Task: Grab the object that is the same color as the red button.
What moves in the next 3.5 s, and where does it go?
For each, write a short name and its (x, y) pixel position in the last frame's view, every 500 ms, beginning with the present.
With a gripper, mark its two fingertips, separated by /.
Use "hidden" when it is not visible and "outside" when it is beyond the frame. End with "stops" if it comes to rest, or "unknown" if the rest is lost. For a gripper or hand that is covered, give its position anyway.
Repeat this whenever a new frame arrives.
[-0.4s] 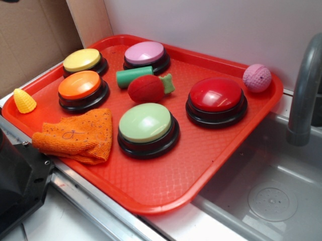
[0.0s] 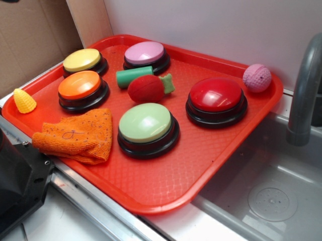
red plush strawberry: (150, 88) (150, 88) (150, 88) (150, 88) (149, 88) (145, 86) (130, 68) (116, 51)
robot's right gripper: outside/(17, 1) (37, 8)/(60, 19) (91, 34)/(114, 46) (129, 64)/(151, 80) (134, 83)/(156, 98) (135, 88)/(157, 103) (135, 89)/(151, 100) (115, 56)/(129, 63)

